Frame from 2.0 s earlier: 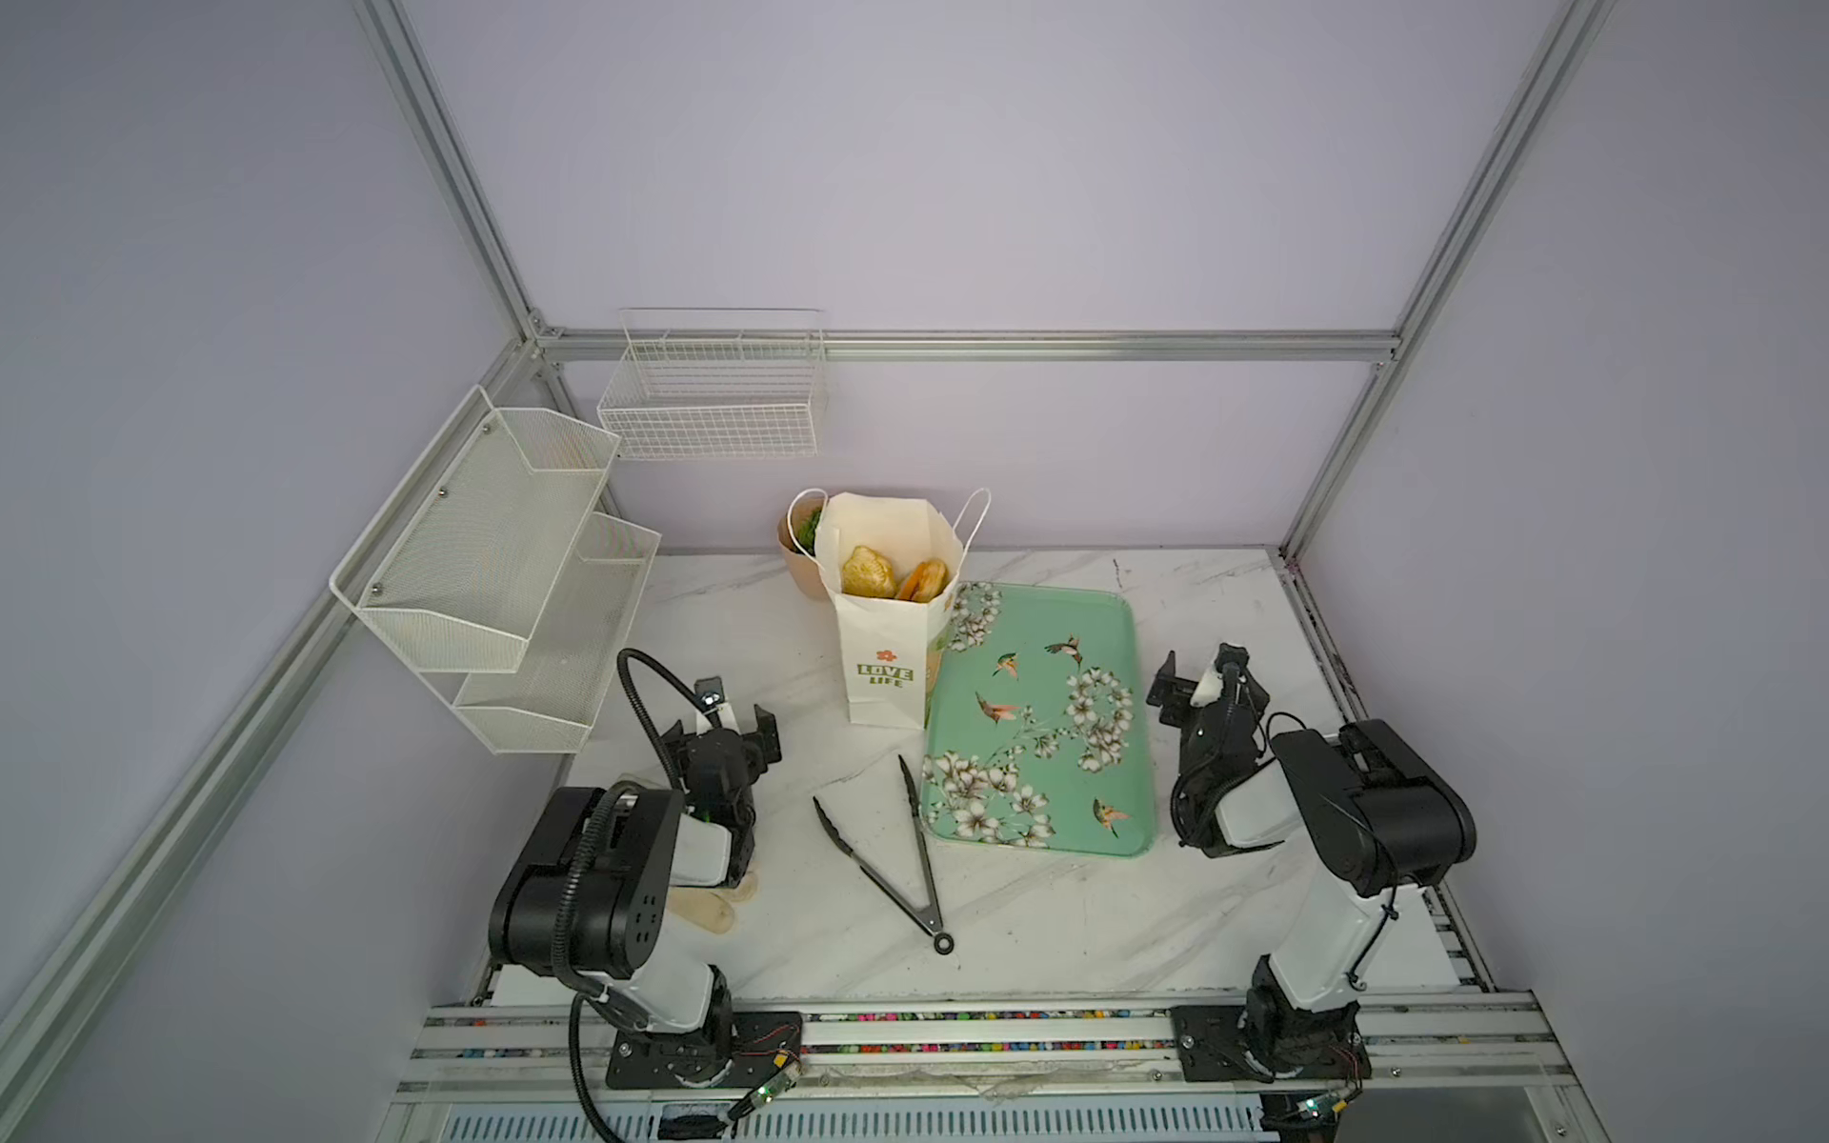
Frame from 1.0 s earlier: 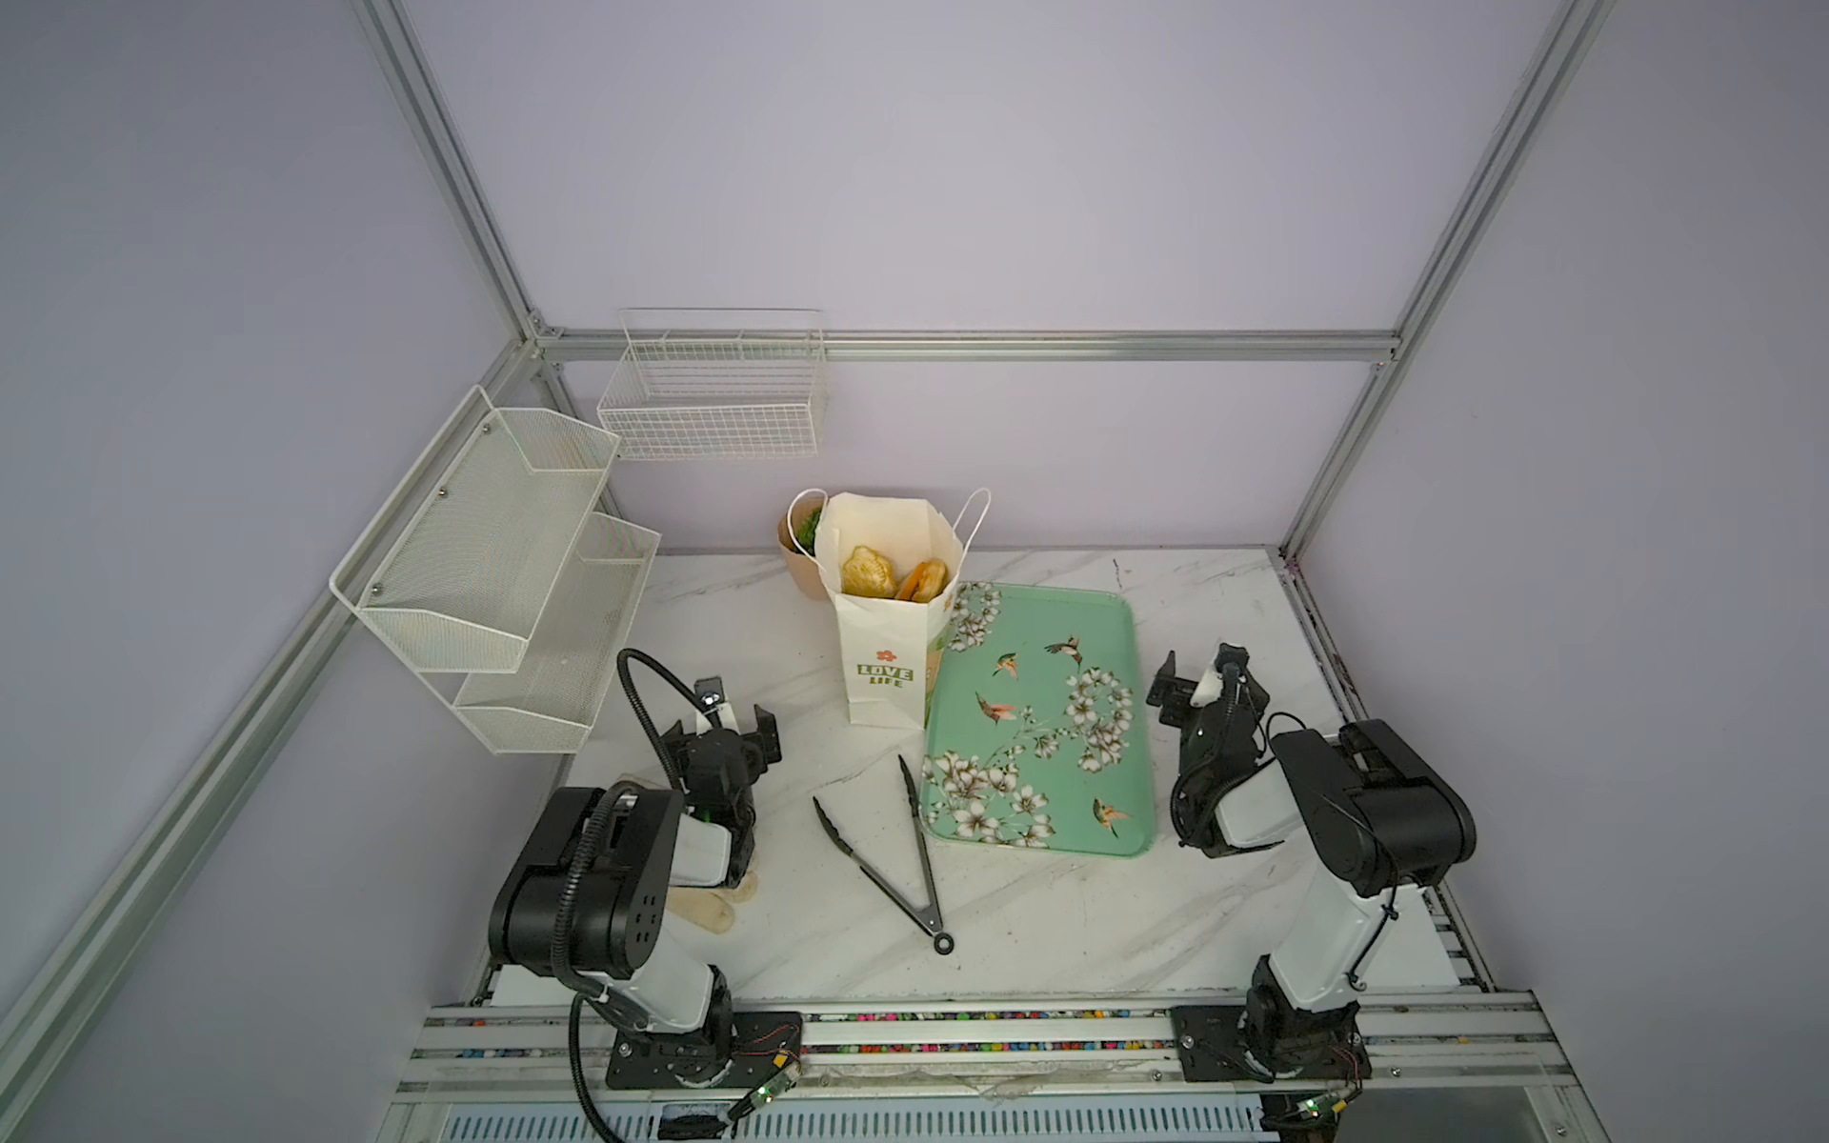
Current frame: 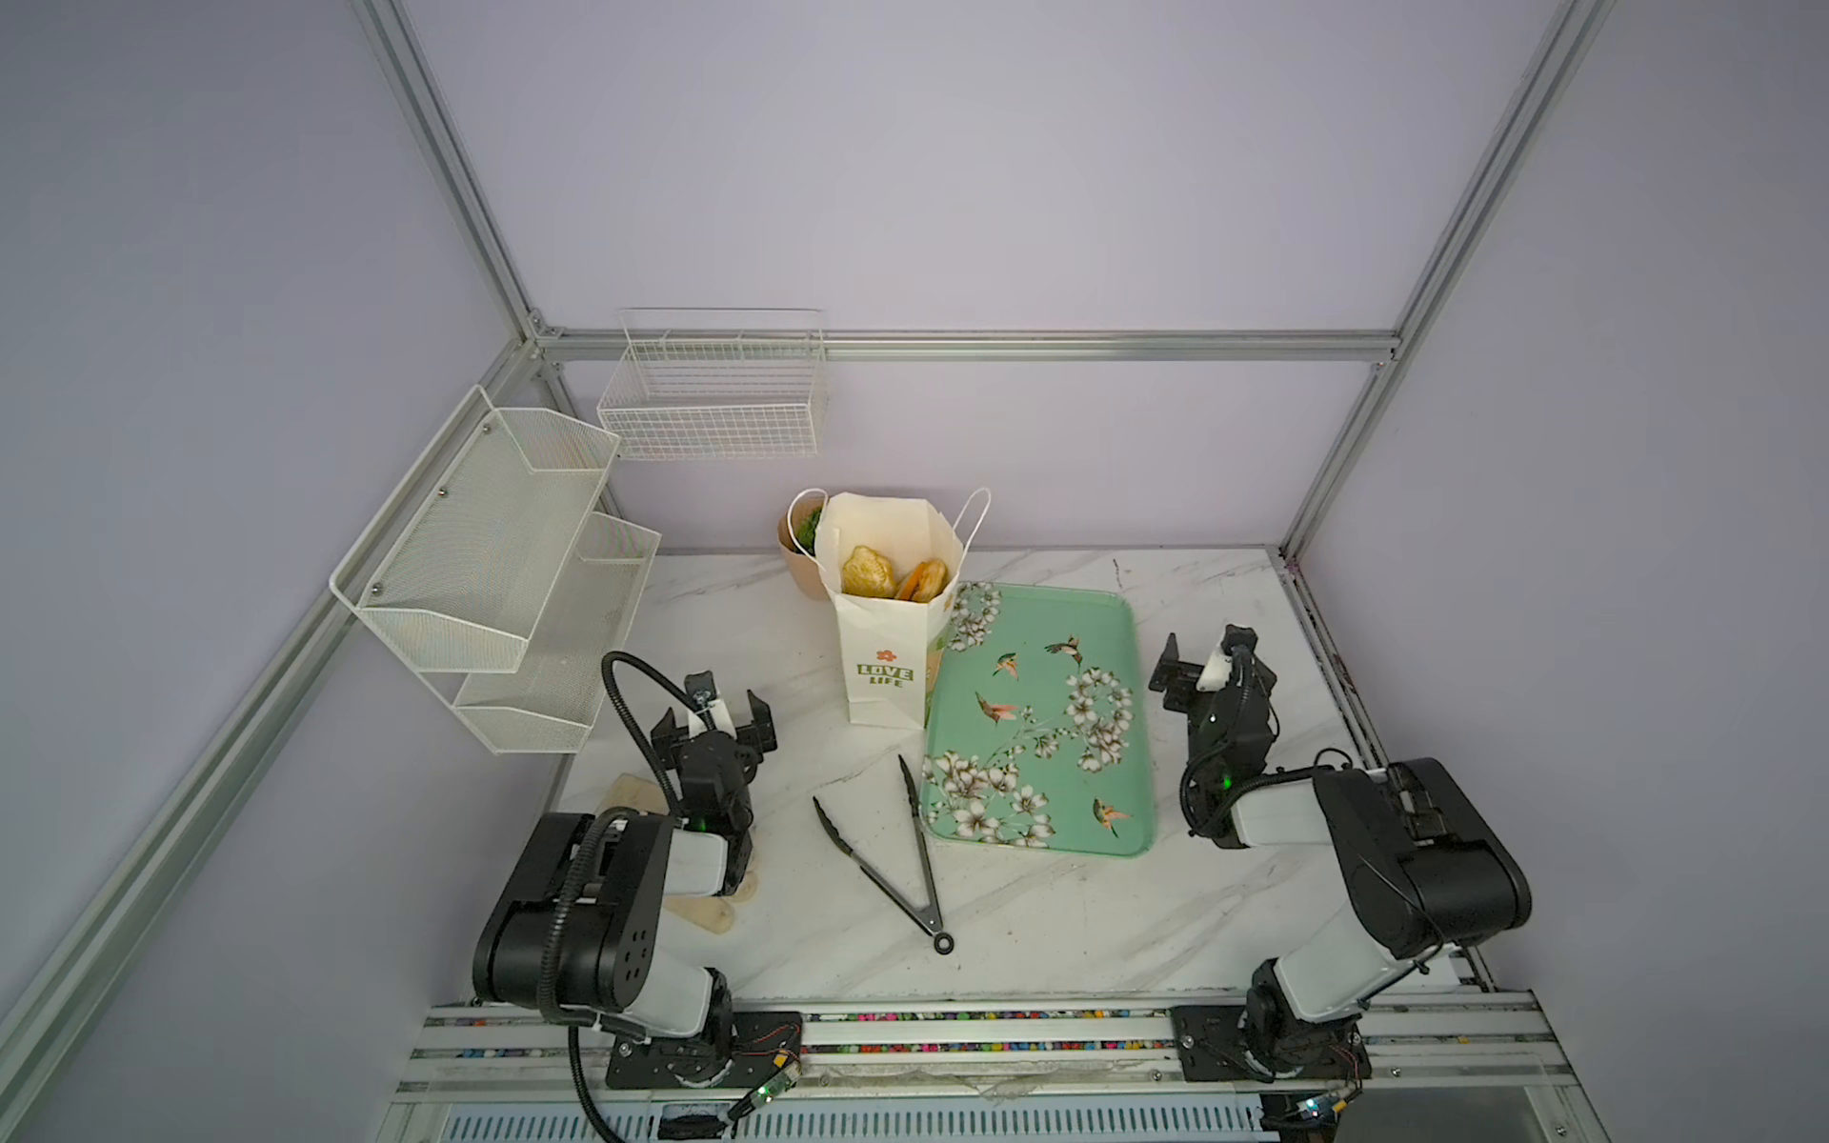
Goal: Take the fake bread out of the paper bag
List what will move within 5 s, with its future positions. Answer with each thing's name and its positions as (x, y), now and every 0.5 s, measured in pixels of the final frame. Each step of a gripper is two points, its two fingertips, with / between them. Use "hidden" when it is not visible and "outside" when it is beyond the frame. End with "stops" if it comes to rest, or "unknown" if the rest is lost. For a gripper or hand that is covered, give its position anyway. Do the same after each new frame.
black tongs: (895, 857) (895, 857) (895, 857) (895, 857) (895, 857) (884, 852) (880, 841) (872, 829) (866, 821) (860, 817) (855, 797)
robot's left gripper: (675, 709)/(748, 695) (618, 698)/(696, 662) (652, 776)/(730, 741) (701, 808)/(772, 771) (763, 804)/(831, 776) (769, 816)/(836, 789) (779, 817)/(837, 787) (822, 833)/(870, 798) (852, 813)/(868, 800) (855, 797)/(862, 792) (854, 767)/(862, 767)
robot's right gripper: (1172, 637)/(1242, 648) (1036, 644)/(1098, 638) (845, 940)/(904, 899) (889, 954)/(956, 927) (885, 920)/(948, 901) (893, 915)/(918, 906) (892, 900)/(914, 888) (890, 885)/(910, 872) (888, 882)/(906, 869) (875, 878)/(906, 854) (906, 751)/(953, 725)

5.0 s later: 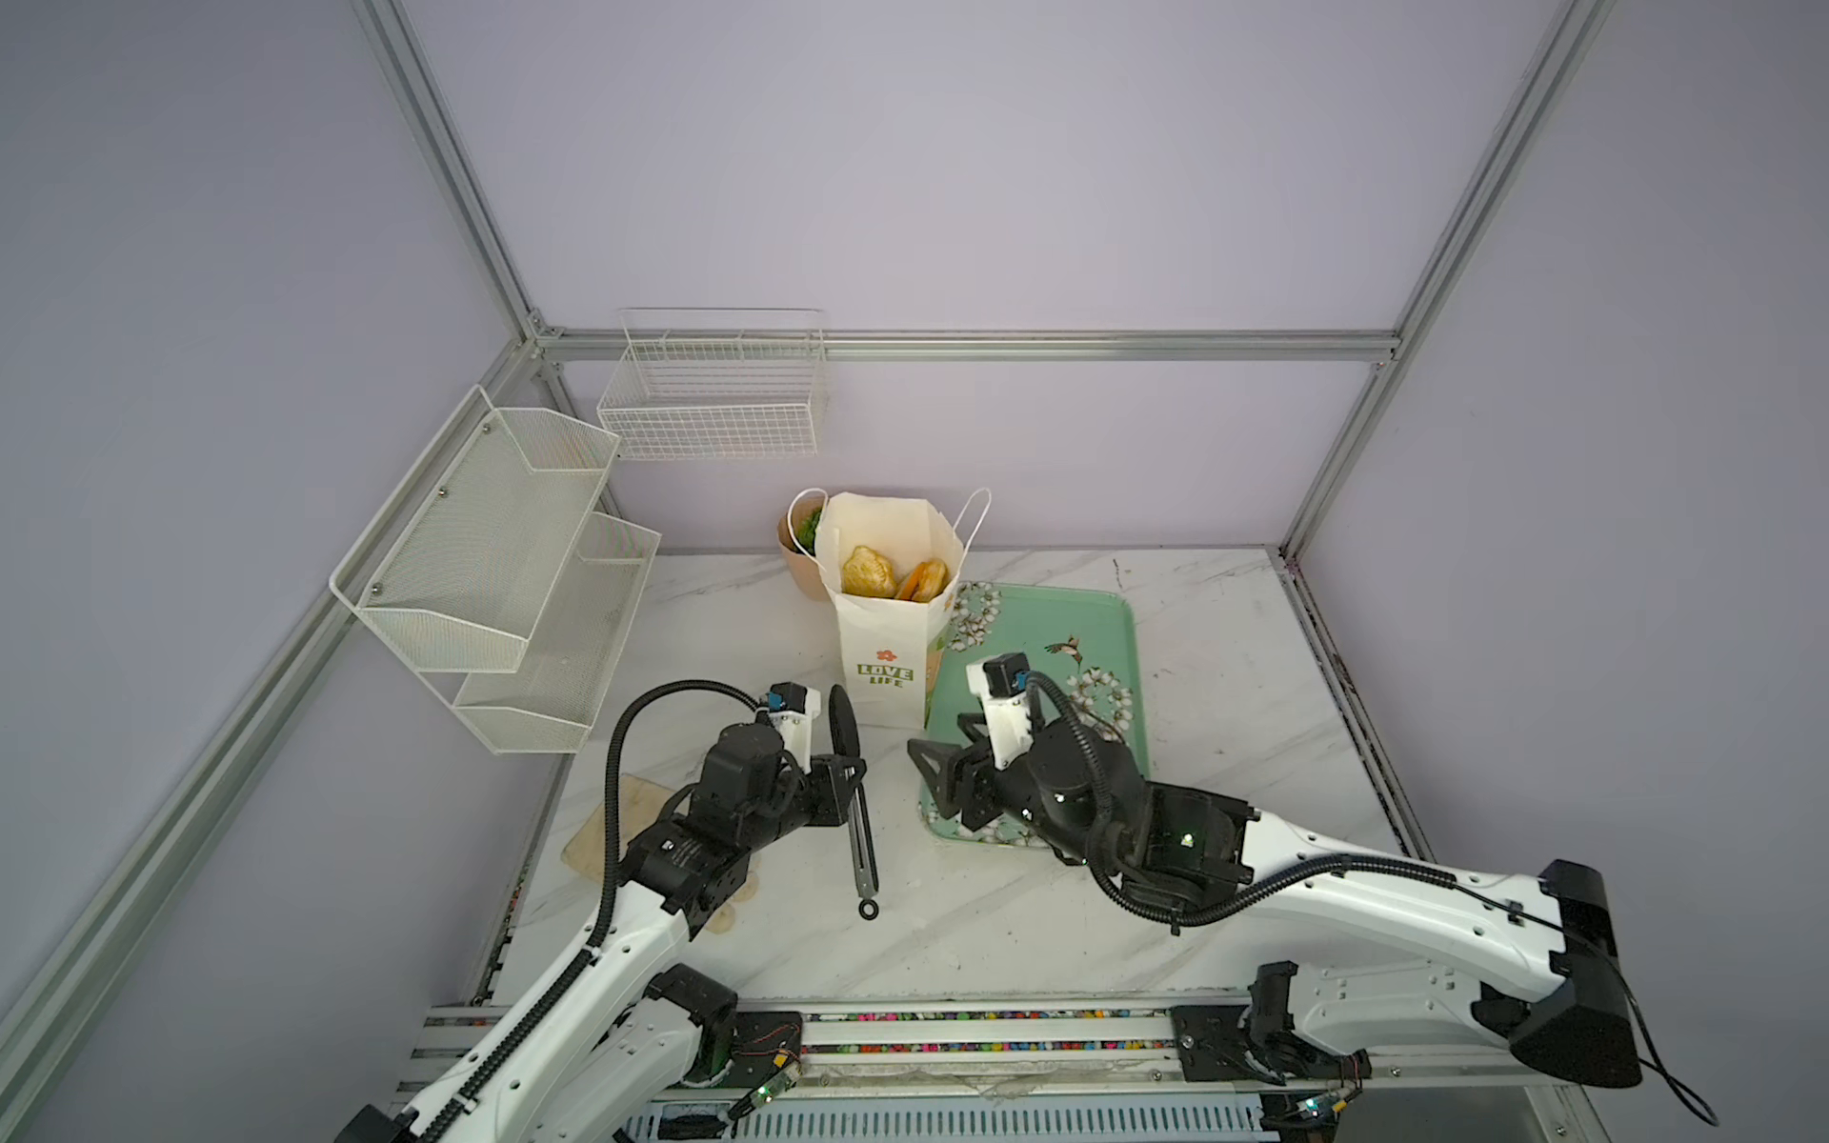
black tongs: (855, 797) (889, 792) (916, 776) (922, 764) (921, 754) (920, 744) (920, 740) (923, 732) (907, 721) (821, 716) (799, 712)
robot's left gripper: (854, 767)/(862, 767) (901, 768)/(907, 774) (933, 755)/(936, 763) (944, 756)/(945, 765) (921, 729)/(936, 785) (921, 751)/(938, 796) (926, 758)/(939, 793) (930, 767)/(937, 789) (918, 767)/(925, 781) (818, 761)/(833, 767) (794, 760)/(810, 764)
robot's right gripper: (906, 751)/(953, 725) (902, 735)/(937, 708) (923, 748)/(936, 711) (917, 744)/(918, 732) (919, 720)/(921, 707) (916, 709)/(918, 697) (913, 705)/(915, 693) (917, 698)/(920, 686) (917, 686)/(929, 658) (949, 601)/(989, 600) (920, 569)/(974, 573)

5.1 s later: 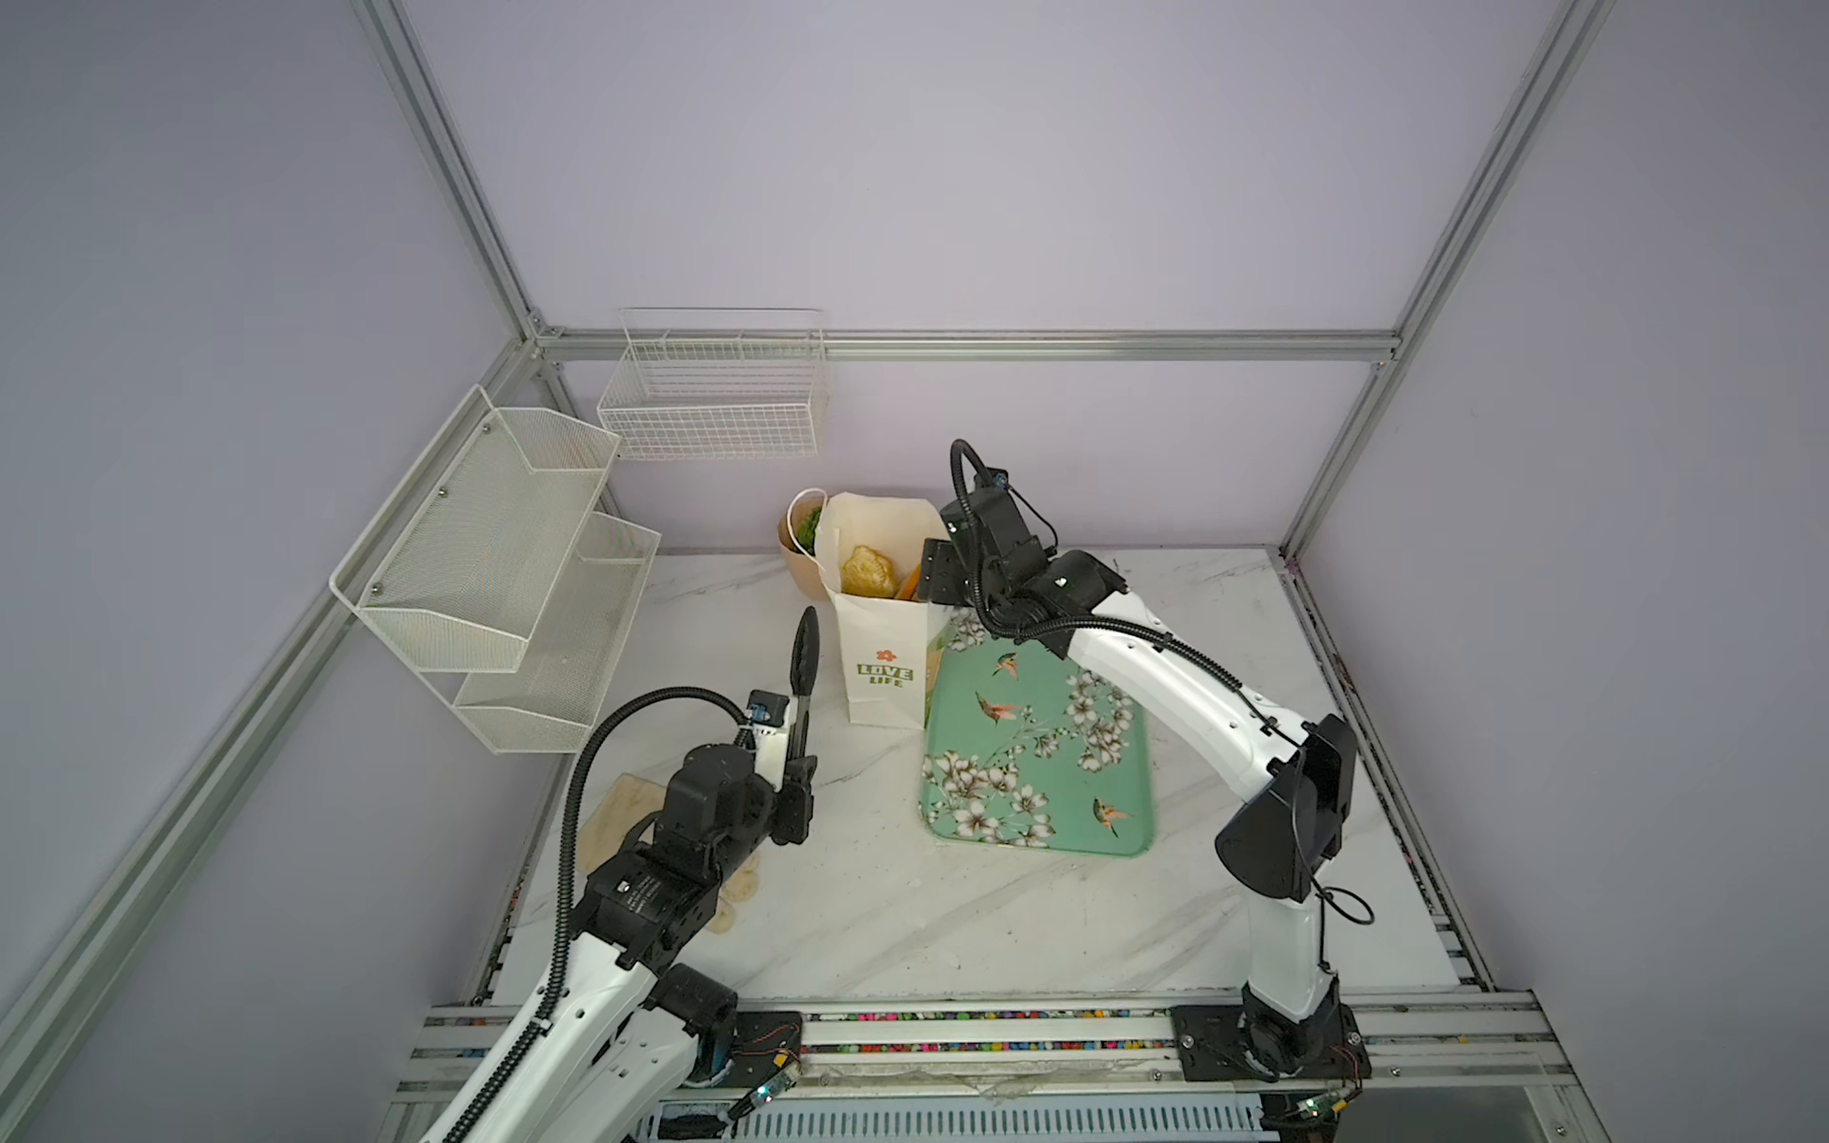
black tongs: (800, 712) (794, 703) (788, 704) (786, 706) (789, 706) (808, 710) (830, 714) (860, 709) (911, 698) (964, 694) (977, 685)
white paper bag: (889, 606) (889, 606) (890, 603) (889, 589) (947, 575) (1090, 571) (1152, 652) (1189, 709) (1196, 714) (1206, 706) (1211, 666)
long bread loaf: (923, 583) (923, 583) (921, 581) (918, 567) (964, 543) (1107, 537) (1171, 621) (1212, 683) (1221, 688) (1232, 674) (1242, 632)
round bread roll: (869, 574) (869, 574) (868, 569) (865, 567) (905, 588) (1040, 573) (1108, 640) (1149, 686) (1158, 695) (1173, 697) (1193, 656)
toast slice: hidden hidden hidden hidden (940, 580) (1077, 569) (1143, 644) (1182, 699) (1190, 709) (1207, 706) (1222, 665)
small orange bun: hidden hidden hidden hidden (968, 633) (1089, 617) hidden hidden hidden (1230, 757) (1239, 714)
robot's left gripper: (797, 757)/(813, 762) (793, 747)/(810, 752) (788, 746)/(805, 751) (783, 746)/(799, 751) (781, 747)/(798, 752) (806, 753)/(821, 759) (834, 757)/(849, 762) (851, 764)/(865, 771) (939, 714)/(951, 726) (947, 733)/(959, 744) (956, 723)/(968, 735)
robot's right gripper: (925, 560)/(978, 565) (935, 553)/(974, 557) (951, 558)/(952, 558) (934, 538)/(935, 537) (976, 474)/(977, 474) (1190, 468)/(1191, 468) (1287, 556)/(1288, 555) (1267, 638)/(1268, 638) (1276, 663)/(1277, 663) (1291, 608)/(1293, 608) (1315, 568)/(1317, 567)

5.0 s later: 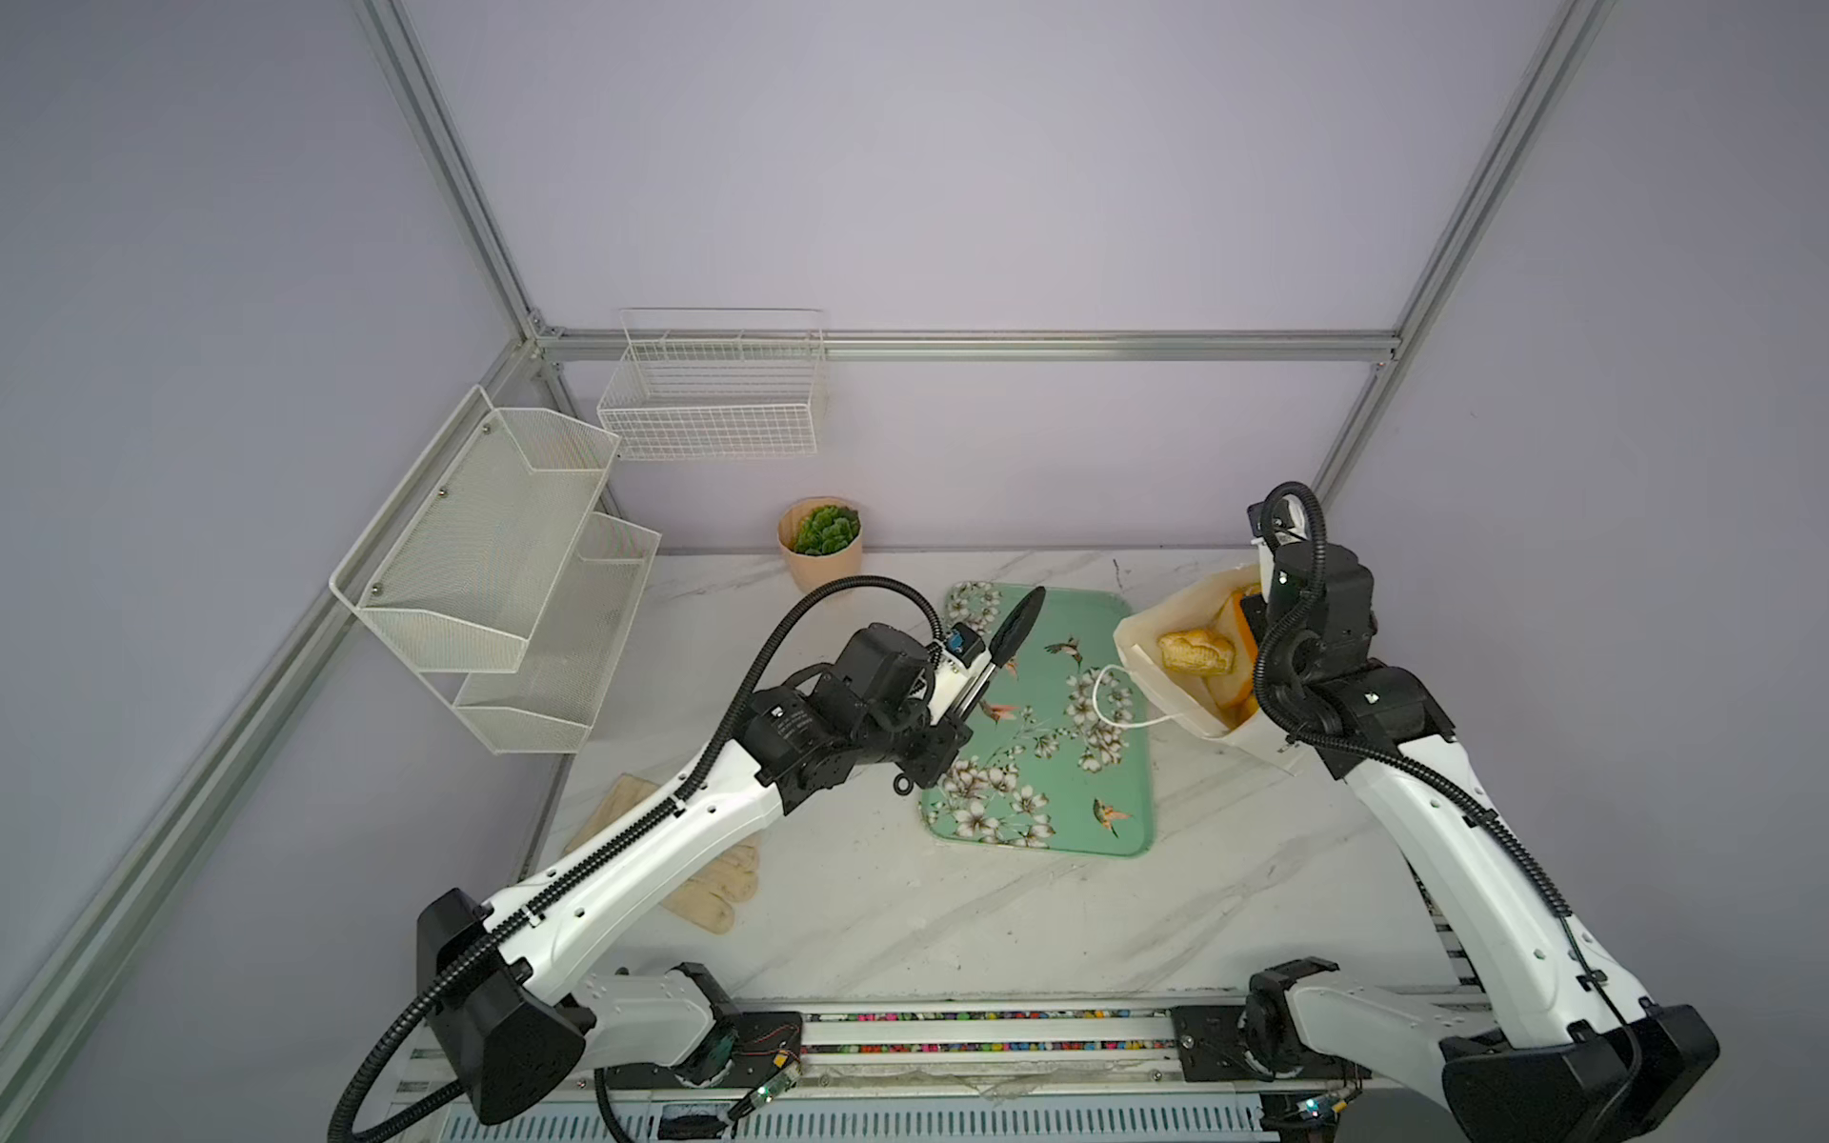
black tongs: (977, 686) (977, 680) (983, 675) (1036, 722) (1066, 755) (1087, 756) (1112, 744) stops
white paper bag: (1212, 663) (1197, 703) (1181, 724) (1170, 736) stops
long bread loaf: (1243, 629) (1229, 674) (1207, 693) (1190, 705) stops
round bread roll: (1195, 654) (1175, 683) (1150, 704) (1138, 716) stops
toast slice: (1223, 663) (1206, 700) (1185, 716) (1170, 731) stops
small orange bun: (1240, 712) (1223, 746) (1210, 765) (1206, 774) stops
robot's left gripper: (956, 724)/(968, 735) (955, 717)/(968, 728) (958, 715)/(970, 727) (1010, 768)/(1021, 780) (1050, 806)/(1064, 813) (1065, 801)/(1086, 809) (1087, 781)/(1116, 789) (1100, 772)/(1131, 777) (1105, 779)/(1134, 783) (1110, 783)/(1139, 787) (1117, 788)/(1135, 790)
robot's right gripper: (1313, 571)/(1315, 570) (1295, 620)/(1297, 620) (1246, 653)/(1247, 653) (1222, 668)/(1224, 668) (1211, 668)/(1212, 668) (1204, 670)/(1206, 670) stops

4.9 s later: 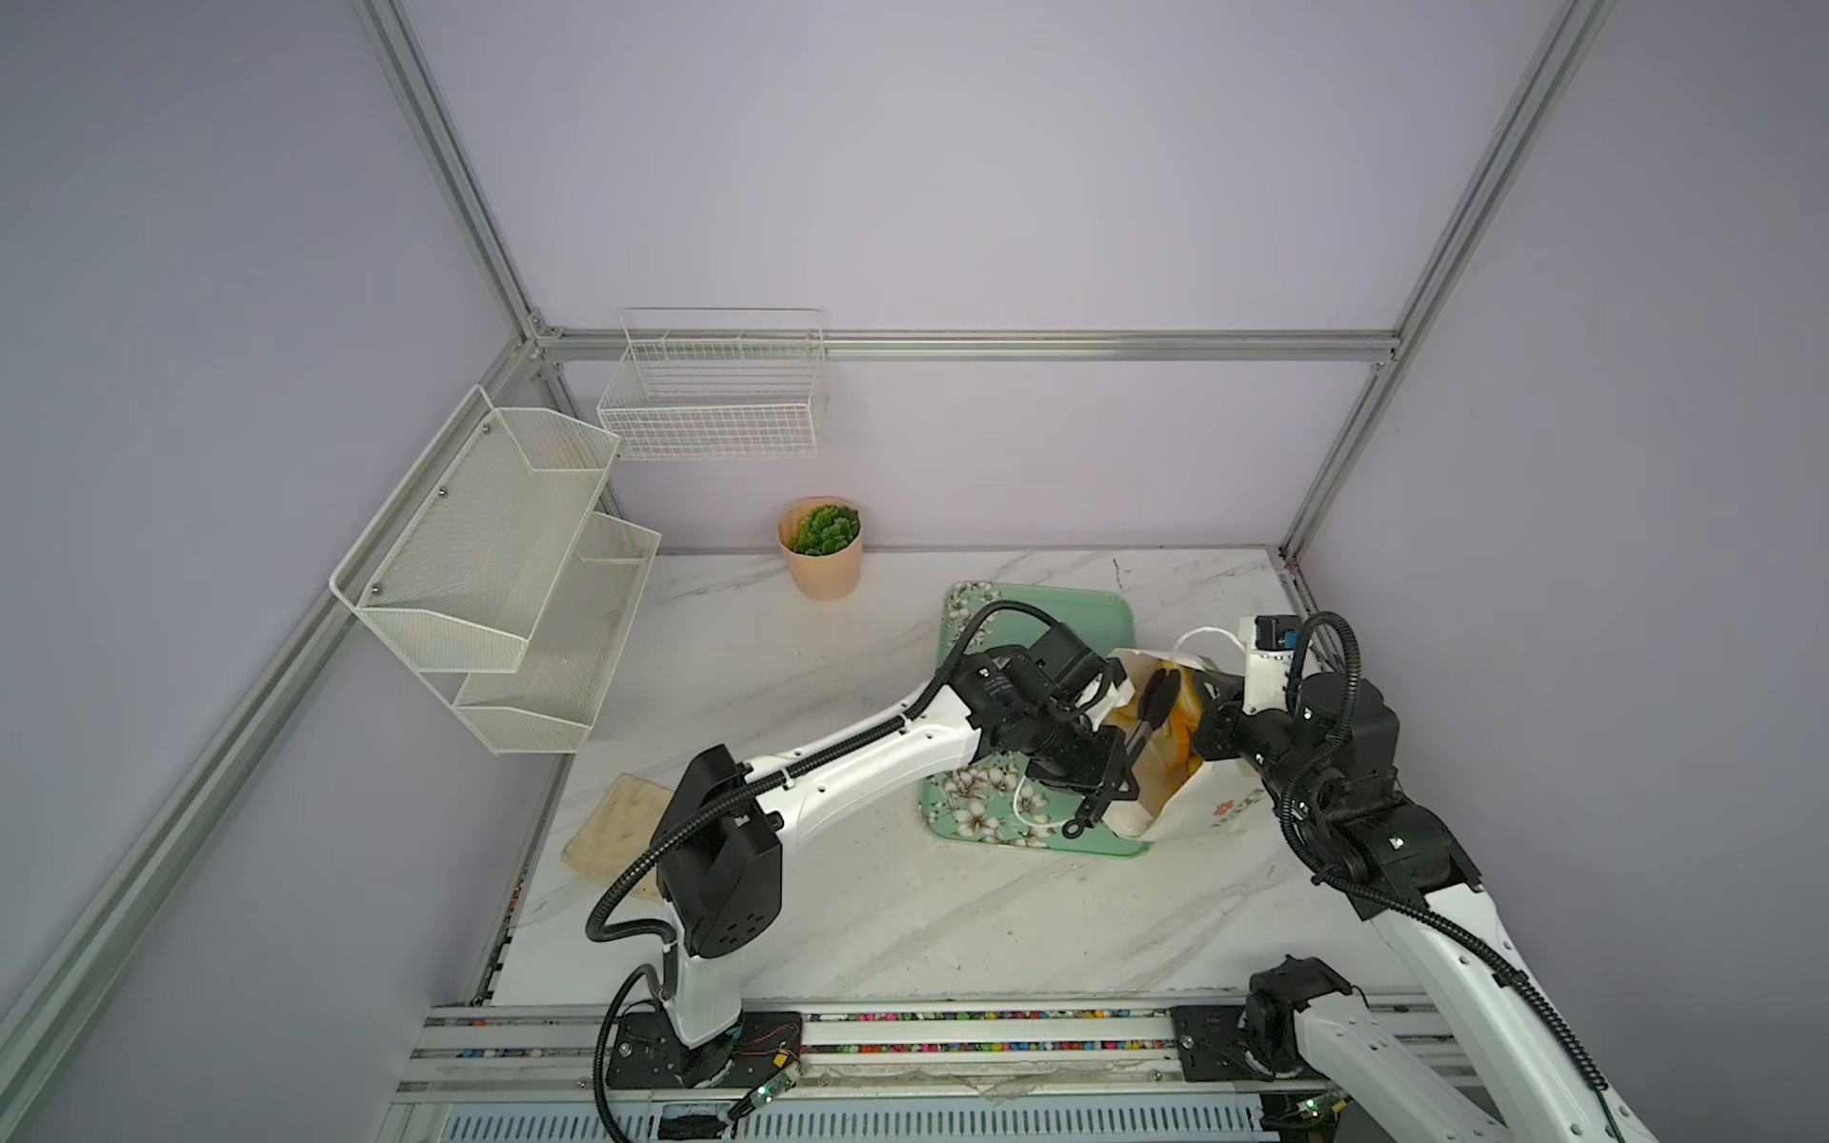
black tongs: (1126, 749) (1094, 743) (1079, 750) (1094, 764) (1109, 778) (1120, 773) (1125, 746) (1138, 743) (1142, 749) (1130, 748) (1102, 743)
robot's left gripper: (1119, 791)/(1136, 793) (1090, 786)/(1106, 788) (1055, 786)/(1071, 790) (1088, 854)/(1104, 857) (1100, 836)/(1122, 842) (1093, 810)/(1122, 815) (1102, 786)/(1132, 790) (1111, 784)/(1140, 786) (1118, 789)/(1148, 791) (1105, 791)/(1134, 794) (1077, 783)/(1105, 786)

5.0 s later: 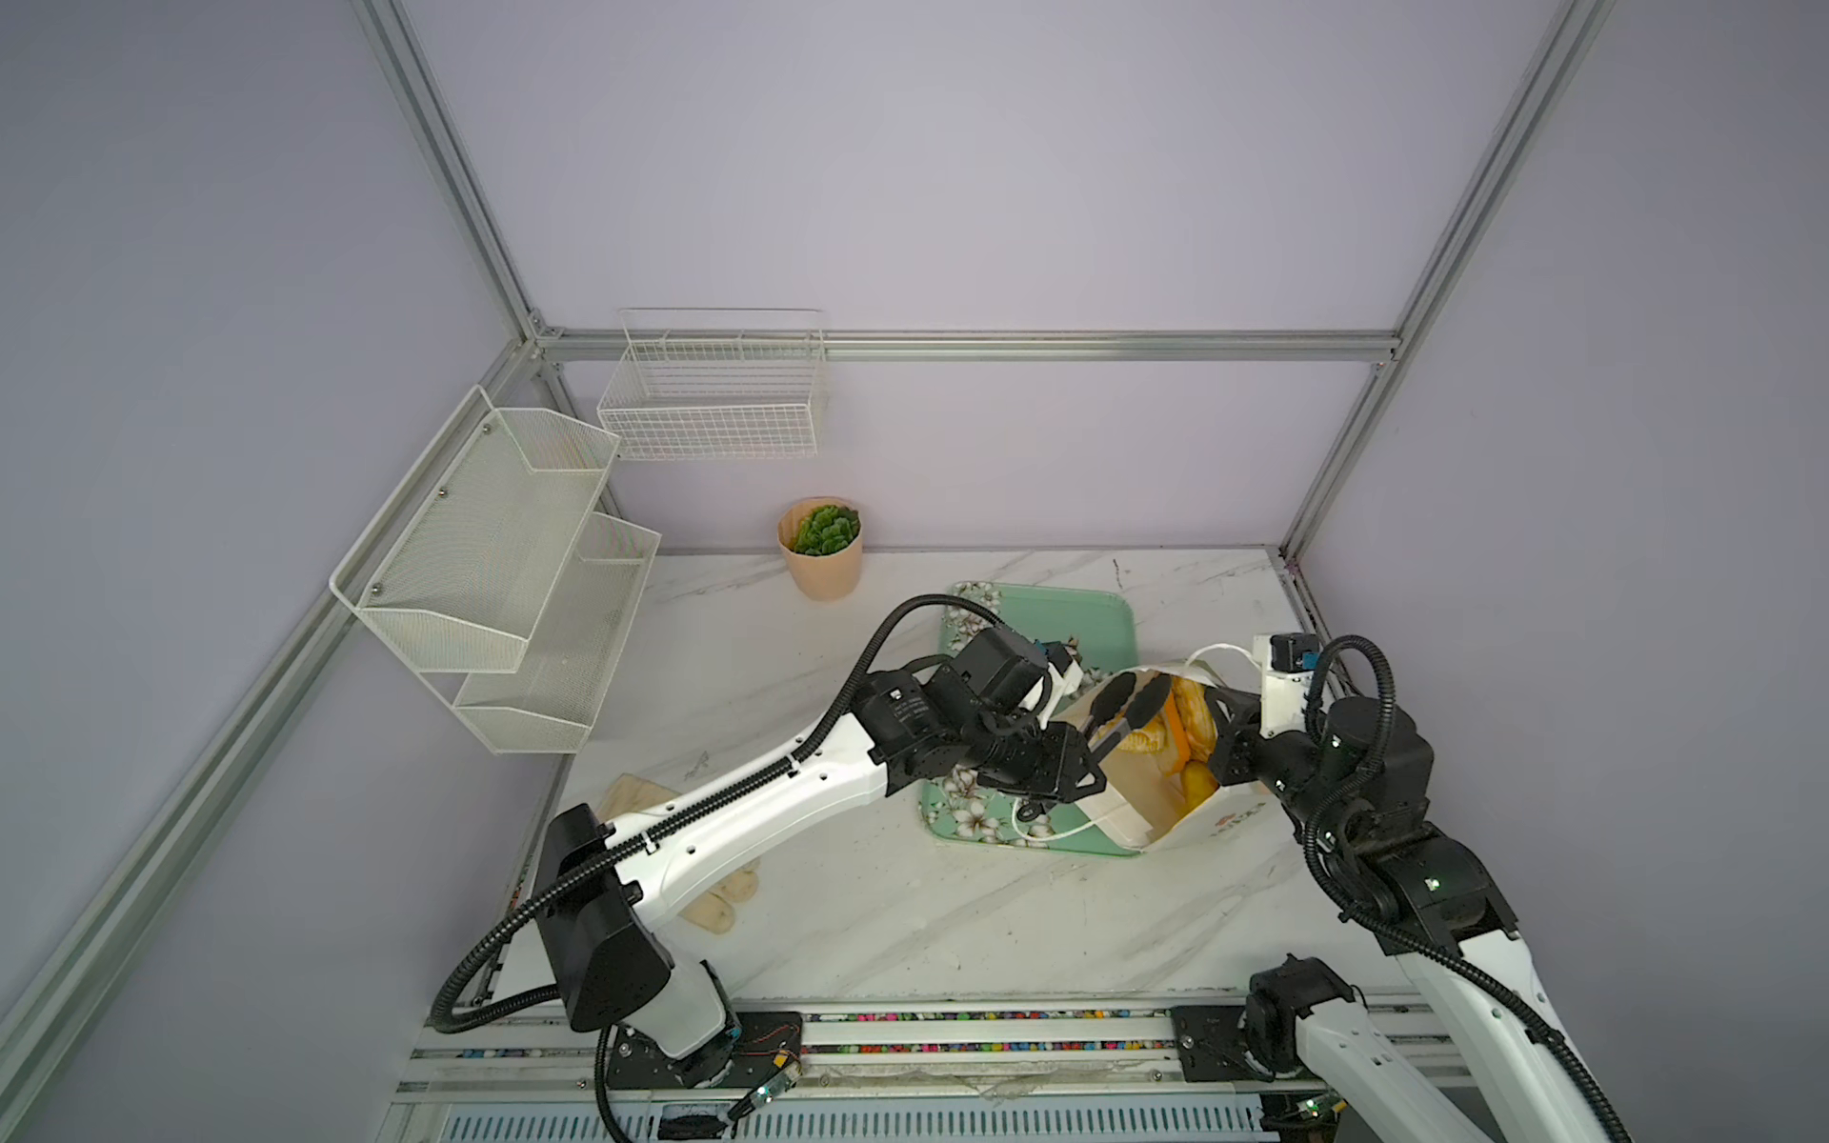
black tongs: (1100, 743) (1119, 750) (1127, 769) (1132, 772) (1123, 763) (1114, 754) (1101, 738) (1054, 698) (979, 651) (971, 666) (963, 665)
long bread loaf: (1180, 723) (1180, 723) (1180, 723) (1178, 723) (1171, 712) (1164, 701) (1157, 672) (1114, 602) (1019, 560) (1000, 611) (989, 625)
toast slice: (1166, 743) (1167, 744) (1169, 746) (1172, 746) (1175, 737) (1178, 728) (1177, 716) (1171, 704) (1169, 700) (1178, 698) (1185, 695)
robot's left gripper: (1077, 783)/(1104, 786) (1090, 792)/(1122, 794) (1098, 811)/(1131, 813) (1105, 812)/(1137, 815) (1123, 798)/(1150, 801) (1116, 786)/(1134, 787) (1088, 782)/(1105, 785) (1052, 747)/(1068, 753) (967, 689)/(983, 691) (963, 700)/(979, 703) (944, 693)/(958, 699)
robot's right gripper: (1206, 691)/(1207, 691) (1206, 691)/(1207, 691) (1206, 691)/(1208, 691) (1207, 691)/(1208, 691) (1207, 693)/(1209, 692) (1210, 689)/(1211, 689) (1220, 672)/(1221, 672) (1227, 665)/(1228, 665) (1233, 667)/(1235, 667) (1250, 666)/(1251, 666) (1261, 666)/(1262, 666)

